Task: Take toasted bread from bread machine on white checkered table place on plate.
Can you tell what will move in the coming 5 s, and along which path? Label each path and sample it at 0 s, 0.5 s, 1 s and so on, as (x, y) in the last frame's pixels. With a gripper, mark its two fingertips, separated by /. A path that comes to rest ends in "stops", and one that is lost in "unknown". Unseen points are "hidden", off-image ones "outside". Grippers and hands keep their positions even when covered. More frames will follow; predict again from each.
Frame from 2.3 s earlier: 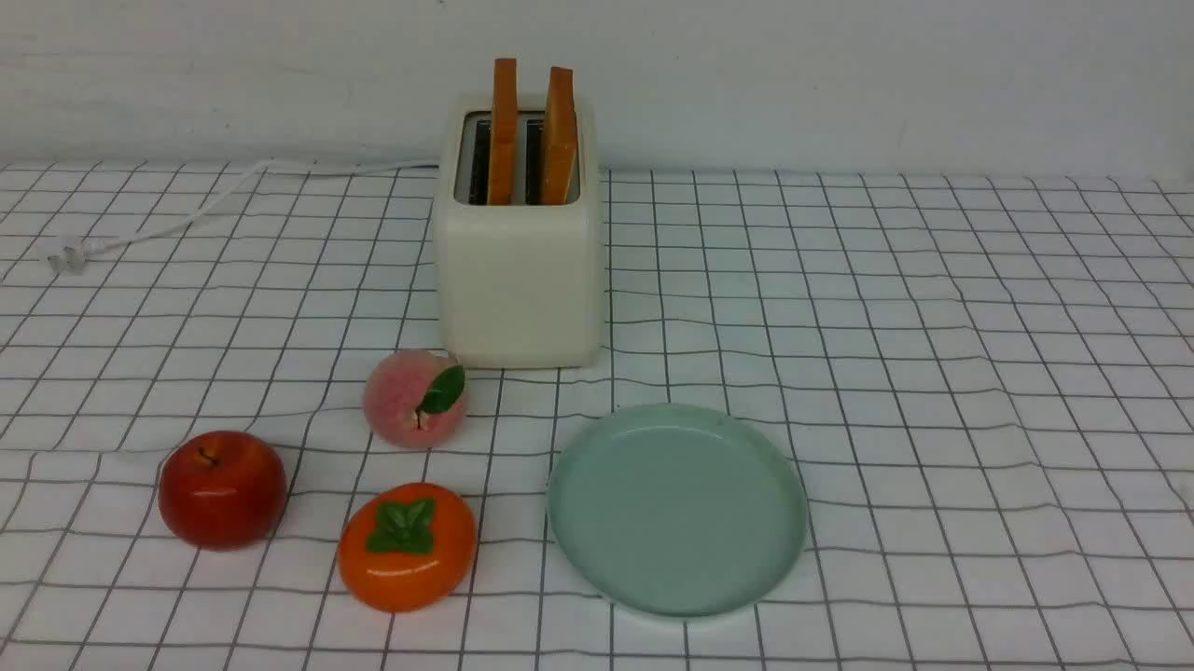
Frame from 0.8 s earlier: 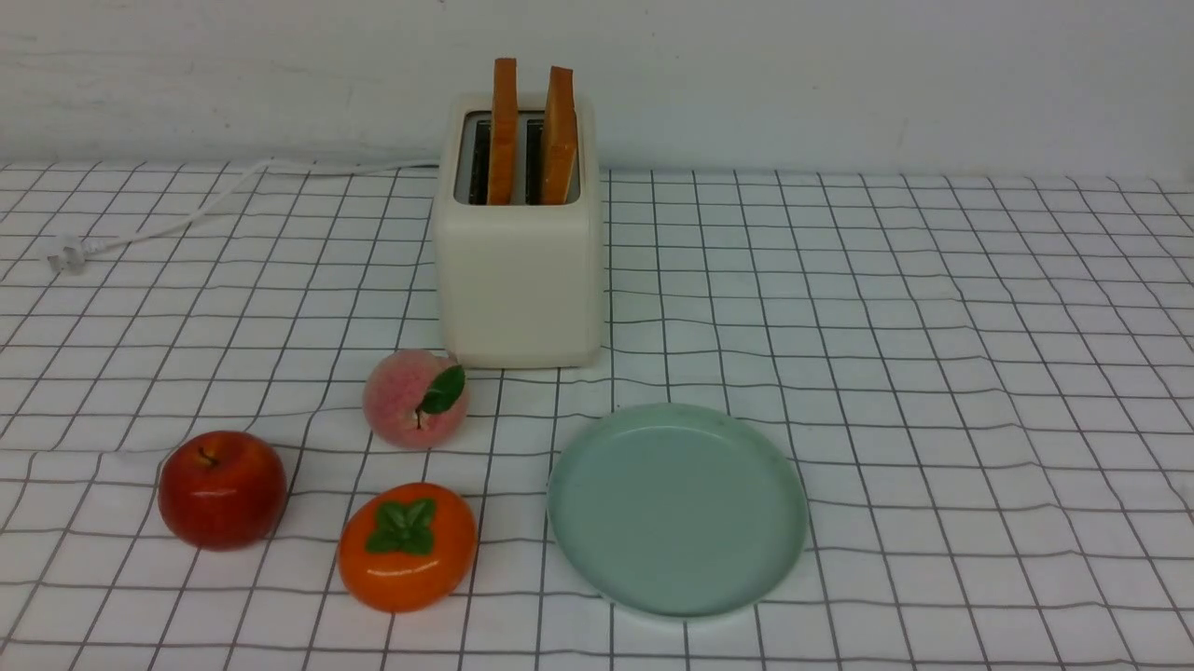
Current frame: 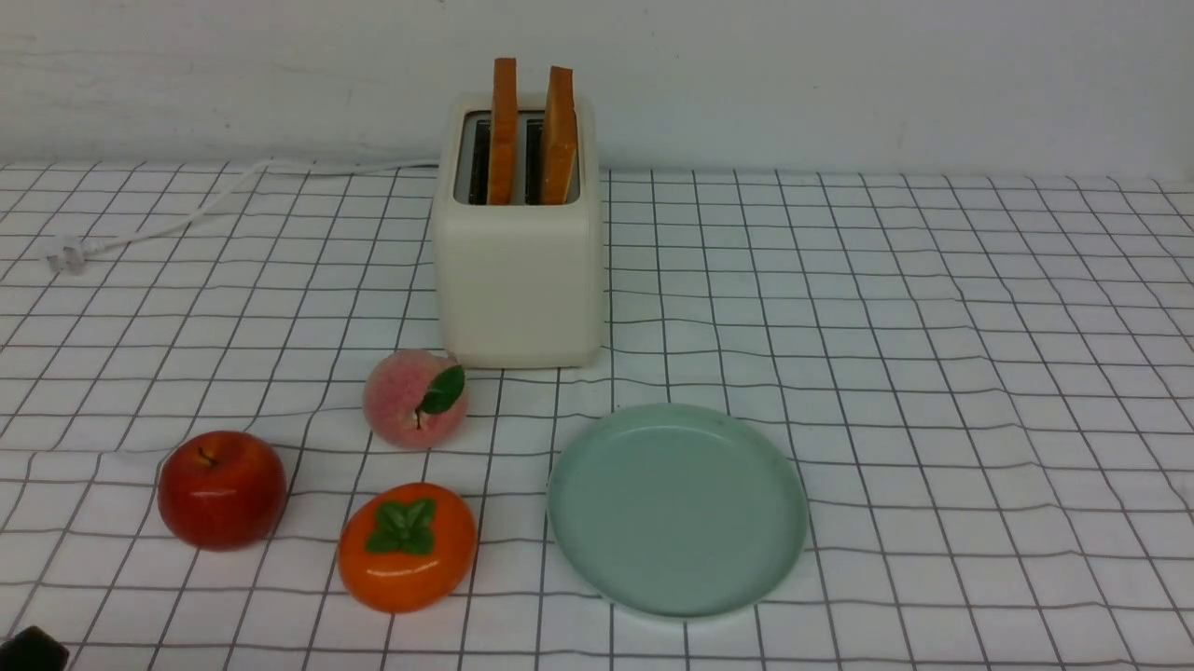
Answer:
toasted bread slice: (502, 138) (502, 138) (502, 138) (502, 138) (502, 138) (502, 138) (495, 137) (487, 125) (464, 50) (544, 92) (653, 294)
robot's left gripper: outside/(36, 661) outside (140, 319)/(140, 319) (411, 150)/(411, 150) (484, 99)/(550, 102) (482, 107)/(543, 110) (473, 111)/(518, 114) (483, 100)/(490, 100) outside outside (659, 360)/(666, 360)

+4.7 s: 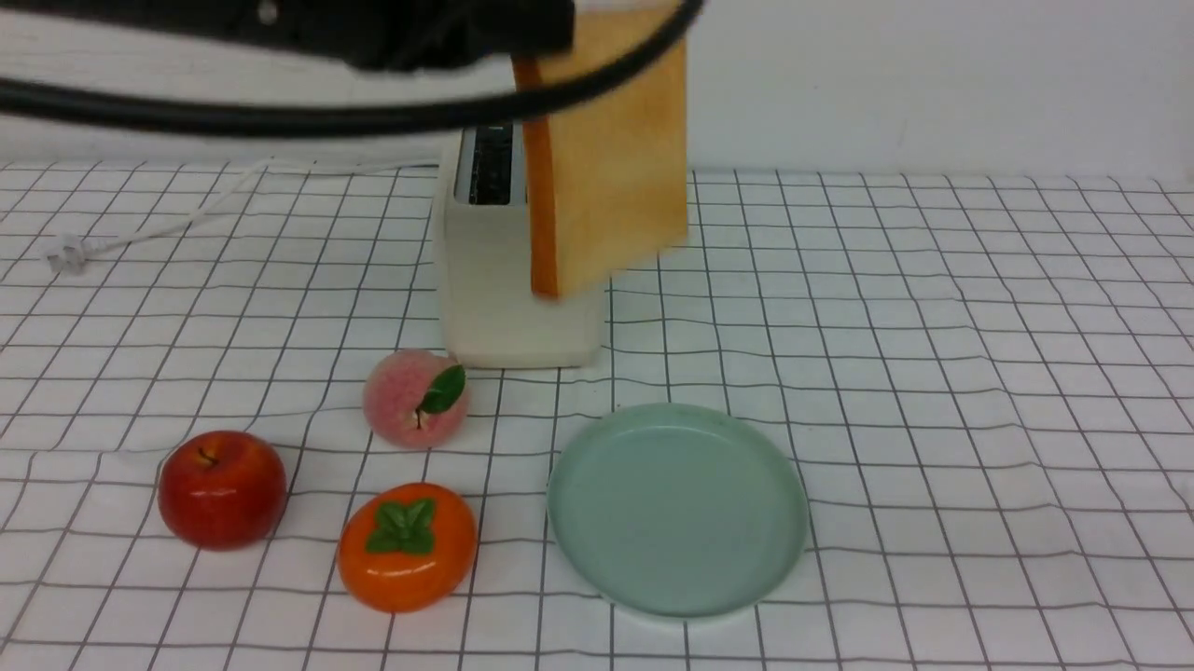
toasted bread slice: (606, 149) (684, 390) (698, 496) (686, 513) (679, 497) stops
toasted bread slice: hidden (560, 142) (560, 142) (560, 142) (560, 142) (560, 142) (560, 142) (560, 141) (560, 140) (558, 127) (667, 83)
robot's left gripper: (557, 49)/(566, 48) (698, 398)/(705, 397) (661, 421)/(694, 417) (604, 316)/(691, 337) (443, 148)/(443, 148) (15, 375)/(15, 375) outside outside outside outside outside
robot's right gripper: outside outside outside outside outside (846, 416)/(849, 415) (574, 171)/(597, 166) (530, 125)/(608, 118) (550, 142)/(579, 140) (558, 117)/(577, 116) outside

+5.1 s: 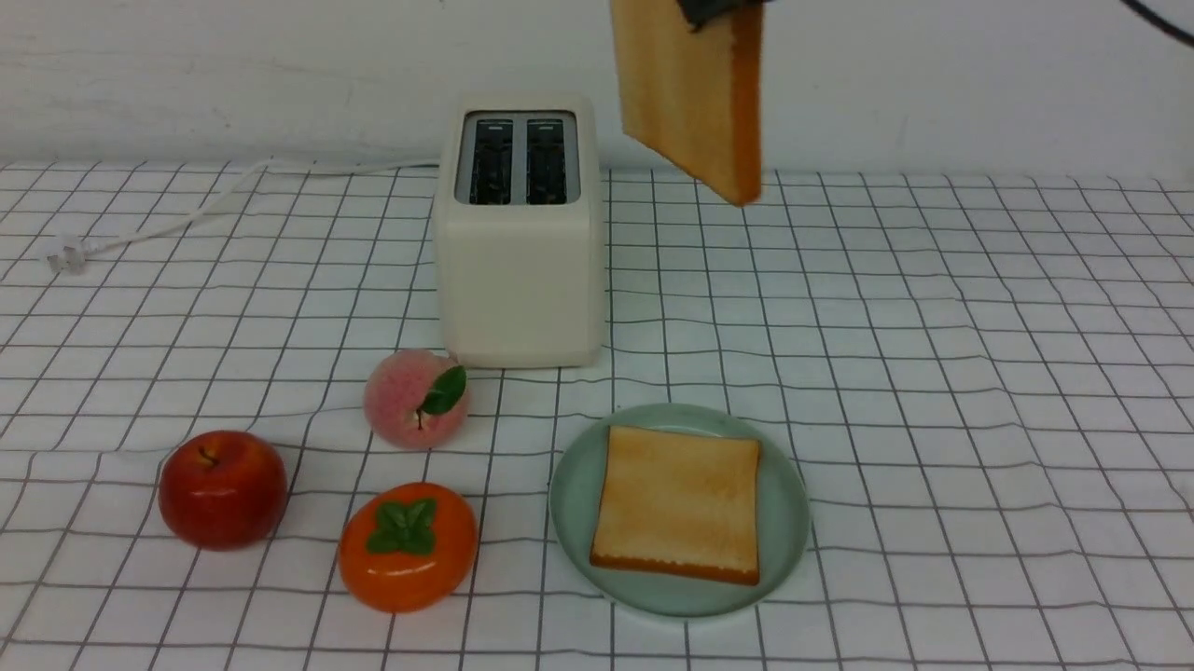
toasted bread slice: (688, 75) (779, 363) (745, 444) (681, 472) (682, 496) stops
robot's left gripper: outside (23, 648)/(23, 648) outside outside (117, 634)/(117, 634) (33, 582)/(33, 582) (111, 659)/(112, 659) outside outside stops
robot's right gripper: outside (843, 311)/(867, 303) (700, 393)/(714, 397) (687, 433)/(710, 441) (802, 413)/(853, 430) outside outside outside outside stops

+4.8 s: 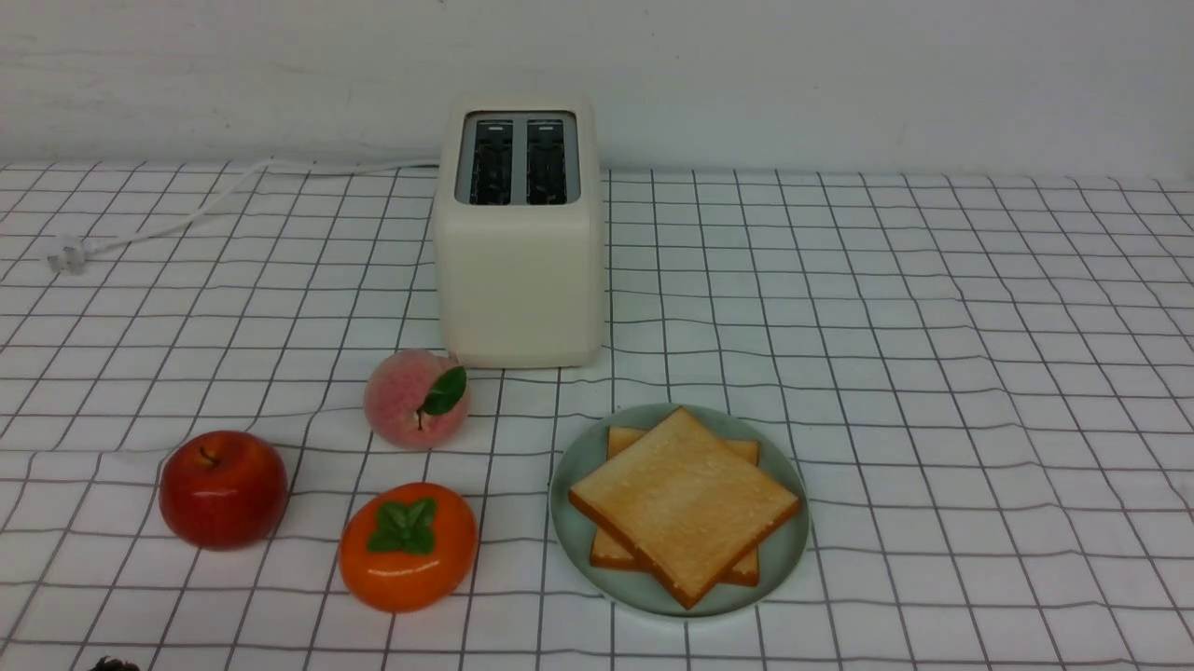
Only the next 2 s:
robot's left gripper: outside (15, 659)/(15, 659) outside stops

